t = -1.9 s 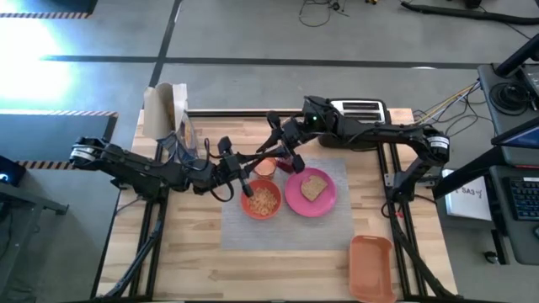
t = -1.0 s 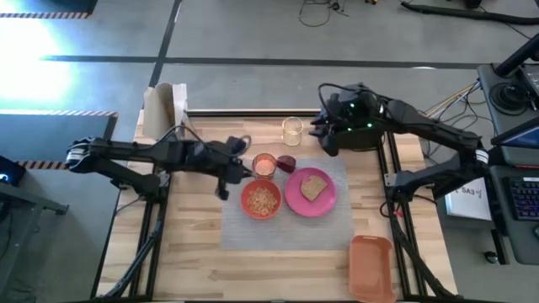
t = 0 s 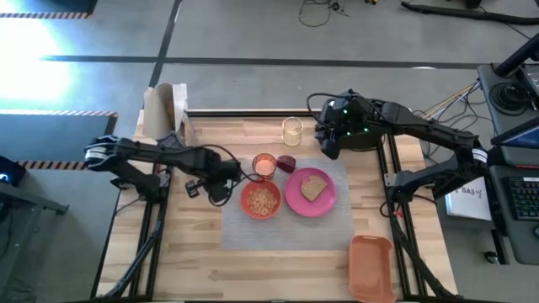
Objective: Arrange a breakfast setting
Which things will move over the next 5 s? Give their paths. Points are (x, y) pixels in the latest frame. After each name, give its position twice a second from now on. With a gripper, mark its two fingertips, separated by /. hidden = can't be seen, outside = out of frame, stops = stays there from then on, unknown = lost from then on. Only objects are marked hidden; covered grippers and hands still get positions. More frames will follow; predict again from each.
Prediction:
gold spoon: (245, 177) (249, 182) (247, 187) (244, 192) (242, 196) stops
robot's left gripper: (220, 185)/(219, 185) (229, 189)/(228, 189) (234, 197)/(234, 197) (237, 201)/(236, 201) (237, 203)/(237, 204) (239, 203)/(238, 204) (240, 206)/(240, 206) (241, 206)/(238, 207) (239, 196)/(234, 197) (234, 194)/(232, 198) (237, 197)/(237, 201)
robot's right gripper: (317, 134)/(319, 128) (317, 134)/(319, 128) (319, 135)/(321, 129) (323, 147)/(323, 141) (334, 139)/(335, 134) stops

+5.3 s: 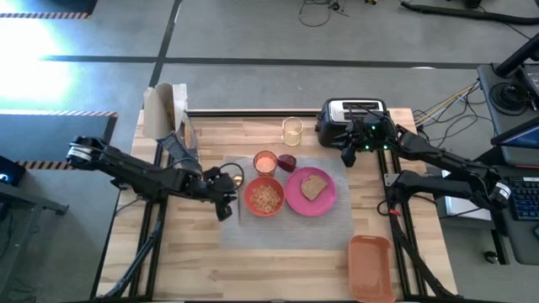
robot's left gripper: (236, 194)/(237, 197) (237, 190)/(239, 193) (231, 177)/(234, 180) (230, 174)/(231, 177) (229, 175)/(230, 178) (223, 169)/(225, 172) (224, 169)/(226, 171) (216, 164)/(218, 166) (208, 155)/(208, 157) (203, 152)/(203, 153) (203, 152)/(203, 154)

